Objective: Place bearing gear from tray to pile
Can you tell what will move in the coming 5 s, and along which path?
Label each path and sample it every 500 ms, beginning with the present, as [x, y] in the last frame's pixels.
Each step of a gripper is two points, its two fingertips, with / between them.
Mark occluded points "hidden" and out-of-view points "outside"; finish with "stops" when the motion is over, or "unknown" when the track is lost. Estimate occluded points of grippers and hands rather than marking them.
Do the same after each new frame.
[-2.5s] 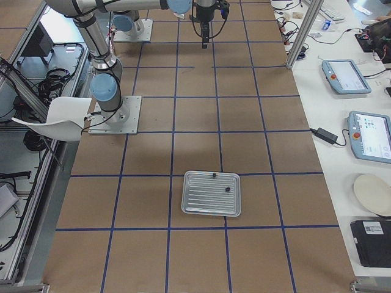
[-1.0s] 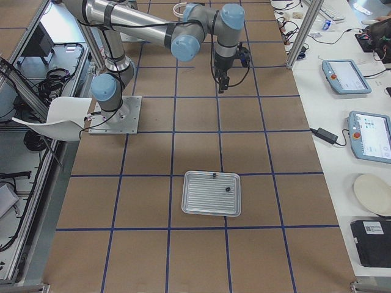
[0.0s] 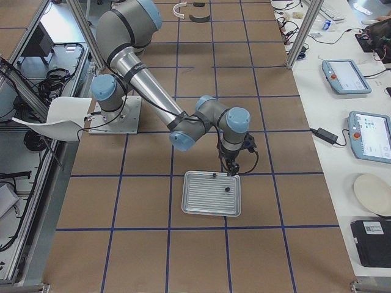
small black bearing gear: [228, 189] [228, 189] [228, 189] [228, 189] [229, 186] [227, 170] [218, 130] [208, 90] [201, 62] [199, 61] [198, 61]
robot's right gripper: [221, 158]/[229, 174] [219, 175]/[228, 191] [223, 181]/[233, 197] [223, 184]/[230, 195] [225, 188]/[227, 191] [226, 167]/[227, 169] [222, 113]/[223, 116] [209, 76]/[210, 78] [198, 57]/[198, 59] [193, 57]/[193, 58] [199, 52]/[199, 59]

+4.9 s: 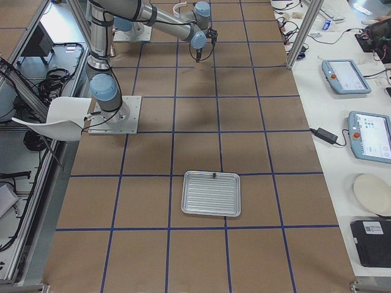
small black bearing gear: [198, 61] hidden hidden hidden [199, 61] [199, 61] [199, 59] [199, 58] [201, 51] [207, 34] [211, 23]
small black bearing gear: [214, 175] [214, 175] [214, 175] [214, 175] [214, 175] [214, 175] [214, 175] [214, 175] [215, 166] [218, 136] [217, 110]
robot's left gripper: outside outside/[206, 2] [202, 21]/[202, 29] [200, 44]/[200, 53] [198, 51]/[199, 60] [198, 53]/[199, 61] [197, 55]/[198, 61] [198, 58]/[198, 59] [201, 53]/[201, 54] [209, 34]/[209, 35] [209, 16]/[209, 18]
robot's right gripper: [198, 52]/[198, 59] [208, 57]/[211, 68] [212, 83]/[221, 95] [208, 115]/[221, 127] [206, 156]/[222, 166] [210, 174]/[228, 180] [207, 174]/[225, 179] [210, 175]/[220, 179] [213, 175]/[216, 176] [216, 145]/[219, 146] [217, 102]/[219, 104]

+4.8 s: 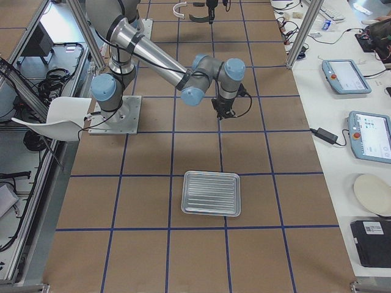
small black bearing gear: [220, 118] [211, 96] [202, 73] [195, 57] stops
robot's left gripper: [210, 22]/[210, 23] [206, 7]/[206, 8] [202, 2]/[202, 3] [201, 2]/[201, 5] outside/[203, 4] [207, 5]/[208, 12] [205, 27]/[208, 35] [196, 46]/[199, 55] [195, 52]/[197, 61] [195, 53]/[197, 59] [197, 55]/[197, 56]
robot's right gripper: [219, 118]/[221, 120] [209, 78]/[210, 80] [197, 59]/[198, 60] [194, 56]/[194, 58] [202, 47]/[202, 56] [208, 42]/[208, 55] [210, 33]/[211, 46] [207, 39]/[209, 52] stops

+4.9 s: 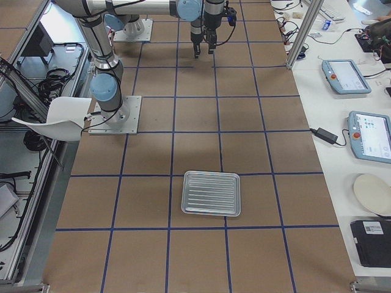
small black bearing gear: [196, 56] [206, 42] hidden hidden hidden hidden hidden hidden hidden hidden hidden
robot's left gripper: [196, 55]/[197, 57] [205, 42]/[205, 43] [210, 20]/[210, 21] [206, 5]/[206, 6] [204, 4]/[204, 5] [204, 0]/[204, 6] outside outside outside stops

